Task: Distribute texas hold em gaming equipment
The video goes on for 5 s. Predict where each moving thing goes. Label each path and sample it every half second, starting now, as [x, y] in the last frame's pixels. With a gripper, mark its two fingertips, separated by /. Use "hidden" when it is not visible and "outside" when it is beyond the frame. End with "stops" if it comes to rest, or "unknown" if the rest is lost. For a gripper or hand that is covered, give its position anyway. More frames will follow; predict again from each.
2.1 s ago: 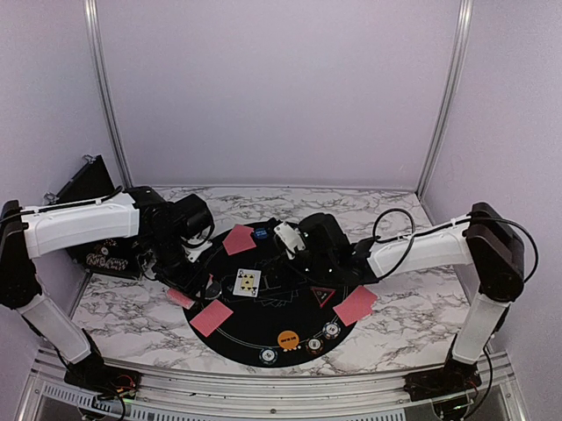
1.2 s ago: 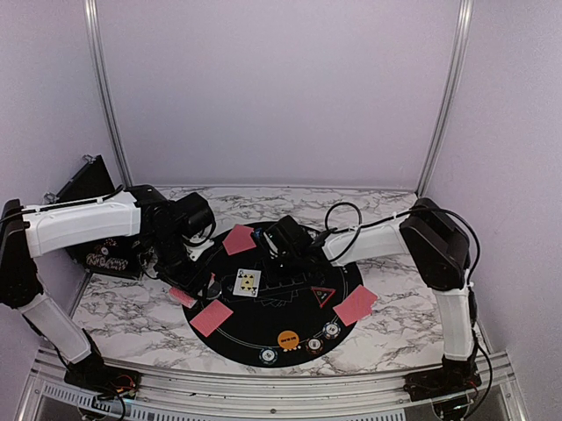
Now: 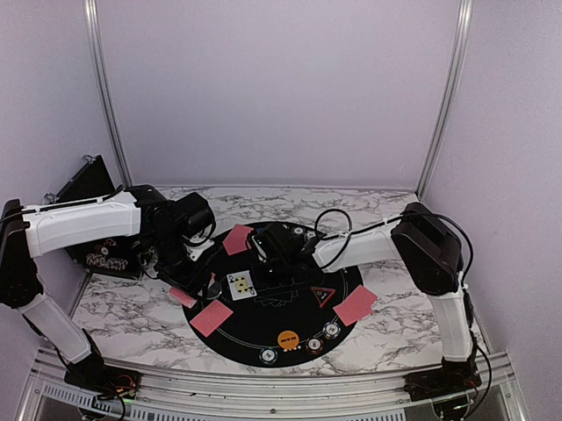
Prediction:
red-backed card deck: [192, 288] [196, 287] [207, 288] stops
robot's left gripper: [183, 287]/[203, 298] [187, 288]/[207, 299] [200, 287]/[220, 300] stops
robot's right gripper: [253, 278]/[254, 278] [247, 262]/[255, 263] [240, 270]/[249, 277] [237, 263]/[244, 274] [232, 269]/[239, 281] [222, 275]/[229, 286] [219, 281]/[226, 291] [221, 281]/[227, 290] [222, 279]/[228, 288] [222, 276]/[228, 285] [225, 274]/[231, 283]

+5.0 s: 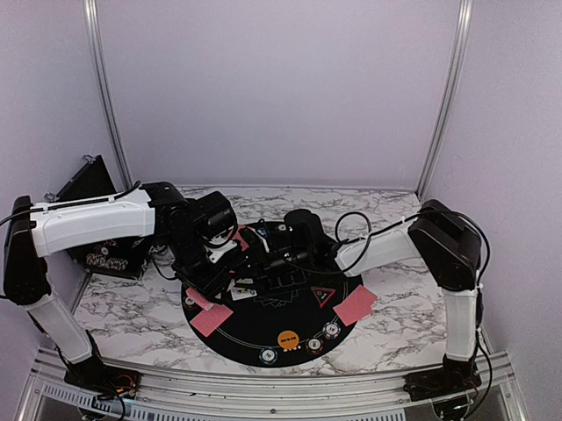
red queen playing card: [215, 284] [216, 283] [217, 280] [218, 279] [220, 278] [223, 275] [227, 273] [240, 265] [260, 254] [264, 253] [267, 251]
robot's right gripper: [225, 274]/[231, 283] [229, 270]/[234, 278] [232, 270]/[235, 276] [233, 271]/[235, 275] [234, 273]/[235, 274] [236, 274]/[236, 274] [242, 265]/[242, 265] [258, 257]/[258, 257] [283, 248]/[283, 248] [301, 239]/[301, 239] [279, 252]/[279, 252]

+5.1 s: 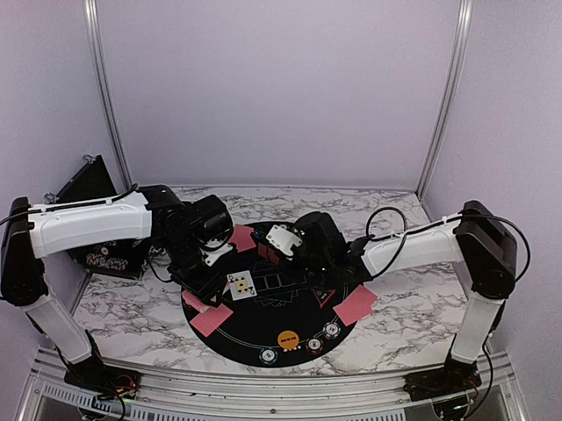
red-backed card deck: [205, 292] [205, 292] [205, 292] [205, 292] [205, 292] [205, 292] [205, 292] [205, 292] [206, 292] [212, 289] [217, 288]
red queen playing card: [268, 251] [266, 261] [265, 272] [263, 282] stops
robot's left gripper: [198, 290]/[217, 304] [197, 290]/[217, 304] [197, 290]/[217, 304] [197, 291]/[217, 304] [197, 291]/[217, 304] [197, 290]/[217, 304] [197, 290]/[217, 304] [197, 290]/[217, 304] [197, 290]/[217, 303] [204, 288]/[224, 301] [209, 287]/[229, 300]
robot's right gripper: [277, 254]/[277, 254] [268, 262]/[268, 262] [269, 289]/[272, 283] [284, 278]/[292, 270] [284, 279]/[285, 278] [276, 274]/[277, 273] [273, 272]/[274, 272] [276, 268]/[278, 267] [277, 255]/[286, 254] [271, 264]/[279, 270] [254, 274]/[261, 282]

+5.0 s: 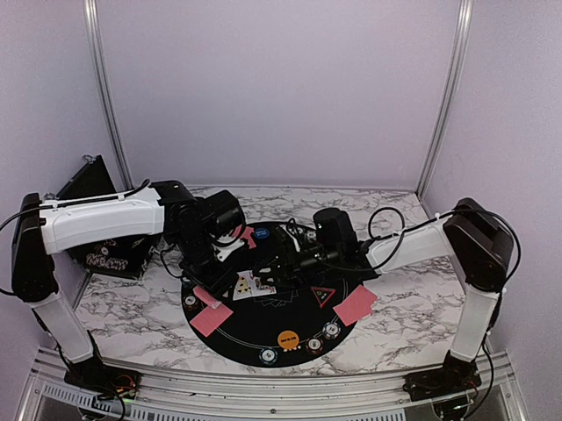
black king playing card: [218, 286] [218, 286] [218, 285] [220, 284] [220, 284] [221, 282] [225, 278] [226, 276] [226, 276] [228, 274] [238, 269]
robot's right gripper: [254, 274]/[261, 282] [242, 273]/[249, 283] [234, 272]/[240, 284] [227, 277]/[234, 289] [230, 277]/[237, 287] [235, 272]/[241, 283] [238, 266]/[243, 275] [241, 271]/[245, 277] [242, 274]/[243, 276] [243, 271]/[243, 271] [256, 260]/[256, 260]

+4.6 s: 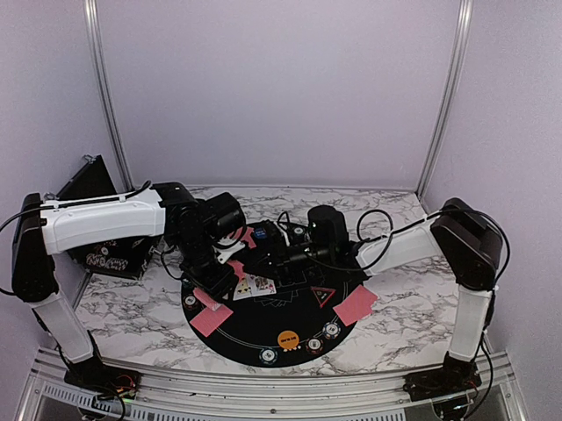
black king playing card: [229, 274] [241, 267] [269, 255] [284, 246] [279, 246] [277, 255] [284, 274] [286, 278] stops
robot's right gripper: [245, 269]/[245, 269] [260, 259]/[260, 259] [288, 245]/[288, 245] [303, 236]/[303, 236] [286, 242]/[286, 242] [282, 257]/[282, 257] [287, 279]/[289, 276] [298, 274]/[306, 266] [303, 271]/[303, 271] [299, 273]/[299, 273] [292, 271]/[292, 271]

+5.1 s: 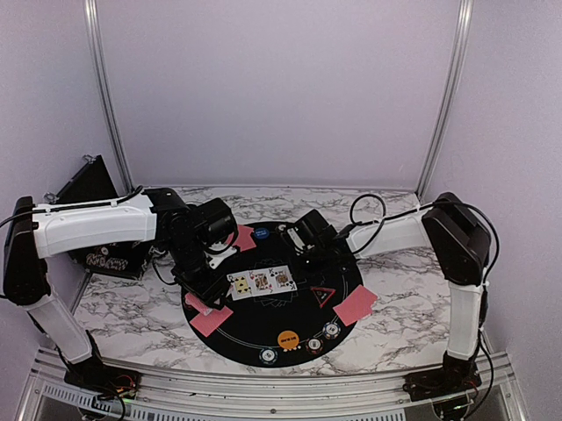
robot's right gripper: [292, 271]/[292, 271] [289, 272]/[289, 272] [296, 277]/[296, 277] [291, 285]/[291, 285] [293, 283]/[293, 283] [273, 274]/[282, 274] [250, 269]/[259, 276] [239, 277]/[246, 287] [227, 279]/[234, 289] [220, 280]/[228, 291] [222, 282]/[229, 292]

